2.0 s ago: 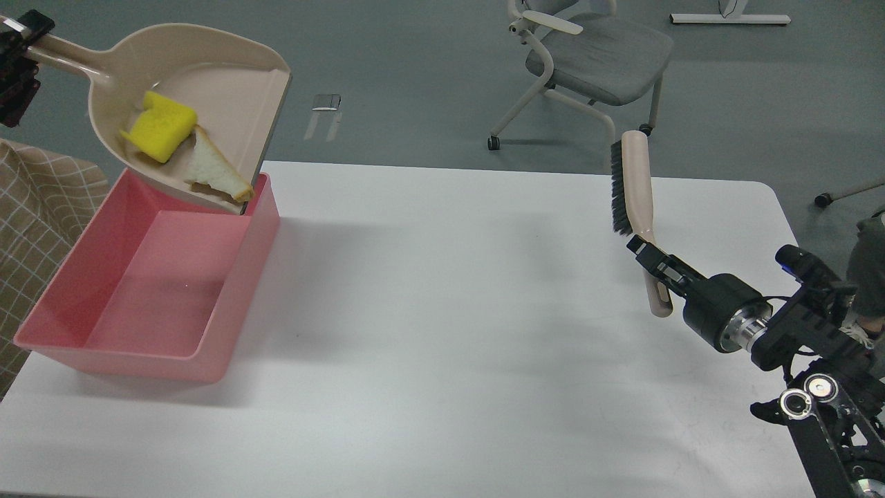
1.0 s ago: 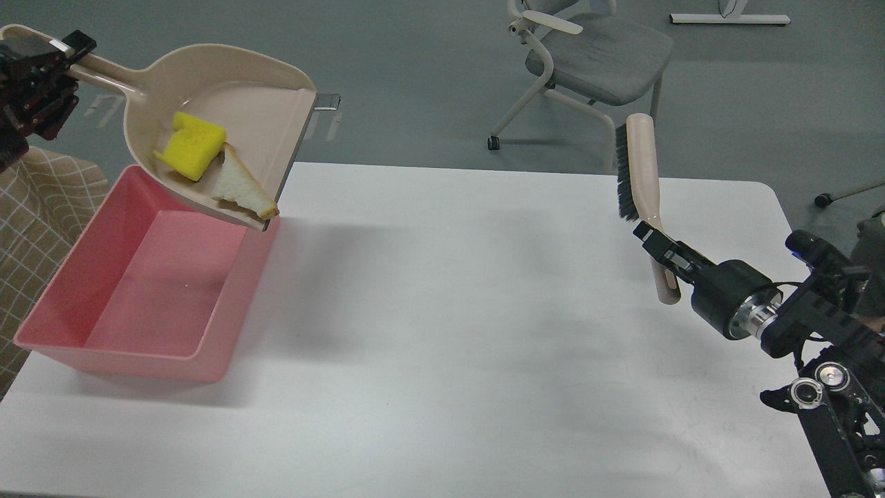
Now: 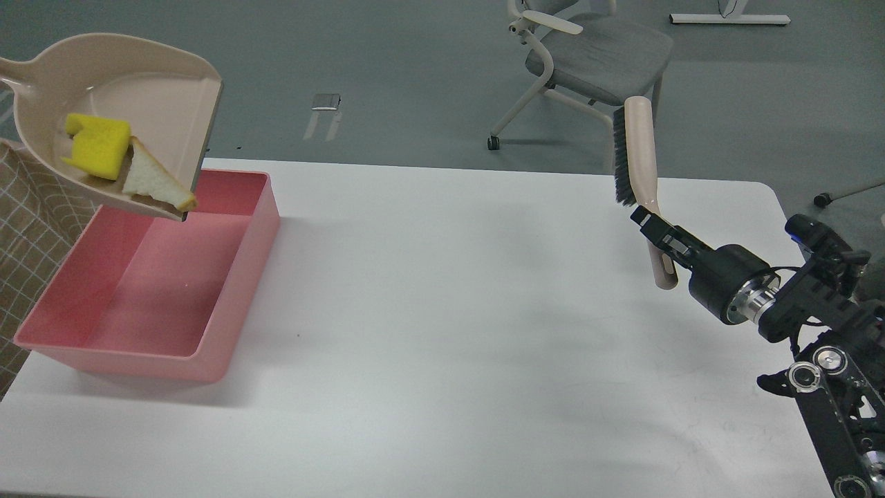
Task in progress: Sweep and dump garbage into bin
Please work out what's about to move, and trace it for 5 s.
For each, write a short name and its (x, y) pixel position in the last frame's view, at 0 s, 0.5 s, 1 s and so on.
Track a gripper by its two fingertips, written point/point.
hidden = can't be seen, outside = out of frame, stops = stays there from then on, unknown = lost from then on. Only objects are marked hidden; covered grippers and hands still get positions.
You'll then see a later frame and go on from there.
beige dustpan: (102, 119) (113, 180) (72, 189) (31, 166) (23, 152) (55, 135) (93, 122) (136, 112) (229, 122) (323, 169) (389, 199)
beige hand brush: (642, 185) (643, 183) (643, 181) (644, 179) (644, 177) (641, 174) (640, 169) (640, 165) (636, 161) (638, 161) (646, 170)
yellow and green sponge: (98, 145) (108, 203) (84, 213) (113, 269) (144, 339) (151, 337) (153, 336) (153, 336) (153, 336) (153, 336) hidden
triangular bread slice: (153, 178) (155, 236) (129, 246) (157, 254) (188, 267) stops
robot's left gripper: outside outside outside outside outside outside outside outside (107, 17)/(107, 18) (230, 85)/(230, 85) (299, 118)/(299, 120)
robot's right gripper: (636, 211)/(645, 217) (638, 208)/(647, 215) (637, 207)/(646, 213) (638, 205)/(646, 212) (637, 203)/(646, 210) (635, 202)/(644, 209) (634, 197)/(643, 204) (633, 193)/(642, 199) (628, 190)/(637, 197) (628, 186)/(637, 193) (645, 200)/(654, 207)

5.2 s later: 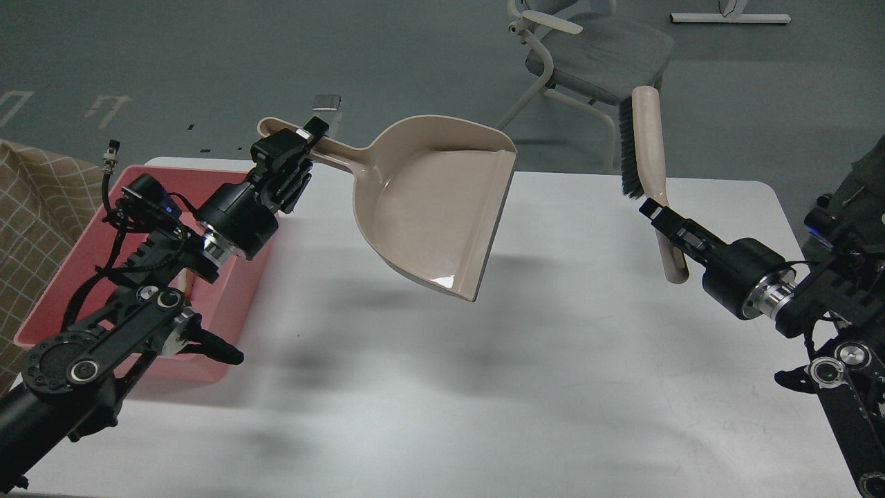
beige dustpan: (419, 195) (429, 228) (441, 239) (469, 255) (494, 270) (497, 279) (514, 296) stops
beige hand brush: (650, 176) (651, 200) (658, 236) (665, 260) (660, 272) (628, 307) (611, 315) stops
robot's left gripper: (328, 126)/(329, 130) (345, 173)/(346, 177) (344, 187)/(344, 191) (389, 201)/(388, 205) (414, 211)/(413, 216) (415, 213)/(412, 223) (441, 215)/(428, 243) (418, 210)/(402, 235) (378, 179)/(361, 203) (386, 111)/(376, 143) (407, 19)/(409, 67)
robot's right gripper: (644, 204)/(653, 210) (646, 226)/(656, 232) (657, 284)/(667, 290) (661, 284)/(671, 291) (656, 295)/(668, 302) (647, 310)/(659, 318) (649, 310)/(661, 319) (647, 301)/(660, 310) (648, 289)/(662, 300) (734, 215)/(759, 245) (843, 35)/(829, 89)

